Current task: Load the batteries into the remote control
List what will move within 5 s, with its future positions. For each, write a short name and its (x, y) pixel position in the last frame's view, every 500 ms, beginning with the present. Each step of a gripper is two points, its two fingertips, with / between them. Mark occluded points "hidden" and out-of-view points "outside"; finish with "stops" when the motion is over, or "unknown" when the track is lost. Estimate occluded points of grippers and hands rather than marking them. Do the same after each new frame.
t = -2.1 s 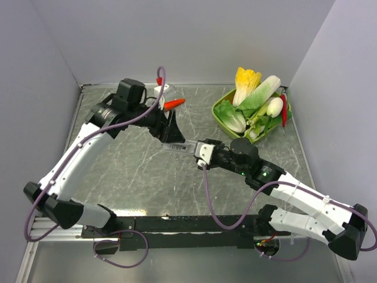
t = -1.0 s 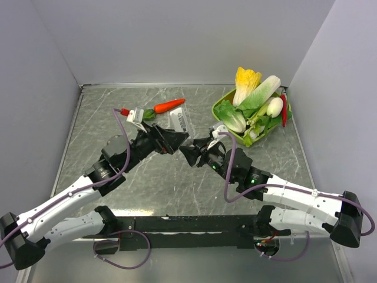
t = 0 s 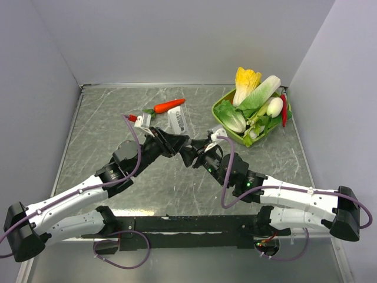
white remote control: (179, 125) (179, 130) (179, 140) (181, 145) (182, 150) (183, 151) (184, 151) (184, 151) (184, 150) (183, 149) (182, 148)
robot's left gripper: (184, 136)/(188, 136) (185, 138)/(188, 138) (181, 152)/(184, 153) (183, 158)/(185, 160) (183, 162)/(186, 164) (184, 163)/(187, 165) (184, 163)/(187, 165) (181, 165)/(184, 168) (182, 160)/(185, 163) stops
robot's right gripper: (178, 145)/(188, 140) (178, 149)/(189, 143) (192, 160)/(208, 139) (183, 166)/(191, 142) (183, 158)/(188, 140) (184, 156)/(187, 142) (184, 155)/(187, 143) (184, 156)/(185, 147) (181, 165)/(181, 162) (185, 166)/(191, 144) (184, 165)/(188, 142)

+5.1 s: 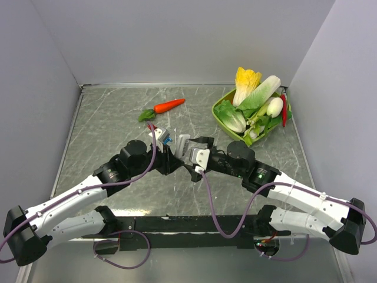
white remote control: (181, 148) (181, 148) (180, 148) (180, 148) (180, 149) (178, 149) (174, 149) (173, 148) (172, 147) stops
robot's left gripper: (180, 160)/(183, 162) (180, 159)/(183, 161) (180, 160)/(183, 162) (179, 160)/(182, 162) (178, 161)/(181, 162) (178, 159)/(181, 161) (176, 159)/(179, 160) (175, 157)/(178, 159) (175, 157)/(178, 158) (174, 156)/(177, 158) (171, 157)/(174, 159)
robot's right gripper: (183, 164)/(188, 140) (182, 163)/(186, 140) (180, 163)/(184, 140) (181, 161)/(186, 139) (180, 164)/(184, 142) (180, 161)/(185, 138) (182, 146)/(199, 134) (178, 140)/(194, 144) (177, 137)/(191, 143) (175, 138)/(190, 144) (172, 140)/(189, 144)

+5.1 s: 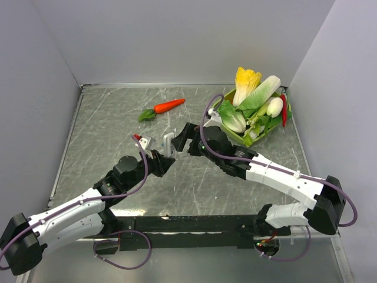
robot's left gripper: (171, 157)/(174, 159) (172, 156)/(175, 158) (175, 157)/(178, 158) (177, 160)/(180, 162) stops
robot's right gripper: (173, 141)/(190, 144) (175, 149)/(190, 133) (176, 166)/(180, 141) (177, 163)/(180, 137) (177, 165)/(178, 139) (178, 167)/(179, 141) (179, 162)/(179, 136) (180, 164)/(179, 138) (180, 165)/(179, 139) stops

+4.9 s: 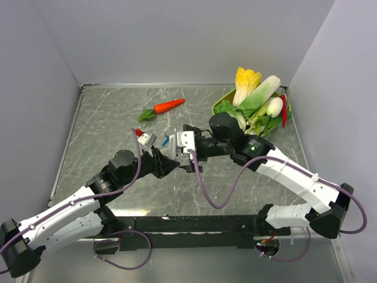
robot's right gripper: (179, 166)/(177, 141) (177, 180)/(173, 157) (176, 175)/(175, 151) (174, 162)/(176, 137) (174, 163)/(176, 138) (174, 164)/(176, 139) (173, 162)/(176, 137) (172, 164)/(175, 139) (172, 164)/(175, 140) (172, 165)/(174, 141) (172, 169)/(172, 146)

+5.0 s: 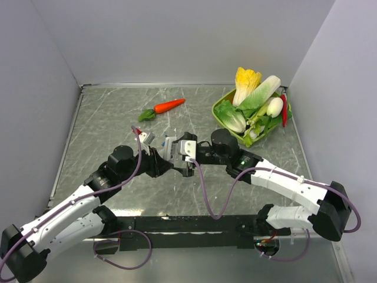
white remote control: (169, 150) (168, 148) (168, 143) (169, 143) (170, 144) (170, 144) (171, 144) (169, 144) (167, 144) (167, 150) (165, 145)
robot's left gripper: (170, 162)/(173, 164) (168, 158)/(171, 160) (168, 154)/(171, 156) (170, 156)/(173, 158) (172, 157)/(174, 158) (172, 157)/(175, 159) (173, 157)/(175, 159) (172, 158)/(174, 159) (169, 158)/(172, 159) (167, 162)/(170, 163) (166, 158)/(169, 159)
robot's right gripper: (172, 168)/(173, 145) (171, 183)/(169, 160) (174, 169)/(178, 144) (169, 162)/(174, 138) (169, 163)/(173, 138) (169, 161)/(174, 137) (170, 161)/(174, 137) (168, 160)/(172, 136) (167, 162)/(169, 138) (166, 168)/(168, 145) (165, 182)/(164, 159)

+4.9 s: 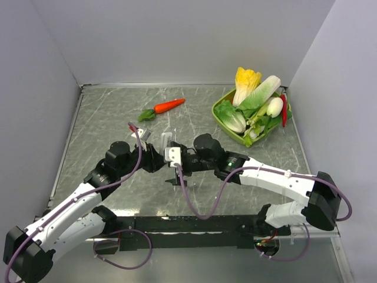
white remote control: (165, 146) (164, 141) (163, 139) (162, 139) (161, 139) (160, 138) (158, 137) (163, 143) (171, 154) (175, 162) (177, 167)
robot's left gripper: (166, 157)/(169, 158) (165, 151)/(168, 153) (165, 151)/(168, 152) (165, 150)/(168, 152) (165, 150)/(168, 152) (164, 149)/(167, 151) (163, 149)/(166, 150) (164, 152)/(167, 153) (160, 150)/(169, 154) (160, 146)/(167, 156) (163, 151)/(166, 171)
robot's right gripper: (165, 182)/(164, 158) (169, 171)/(175, 148) (173, 140)/(190, 133) (168, 129)/(183, 130) (165, 127)/(179, 129) (163, 130)/(176, 131) (155, 140)/(169, 135) (155, 146)/(164, 141) (168, 162)/(174, 153) (174, 174)/(175, 162) (177, 176)/(177, 164)

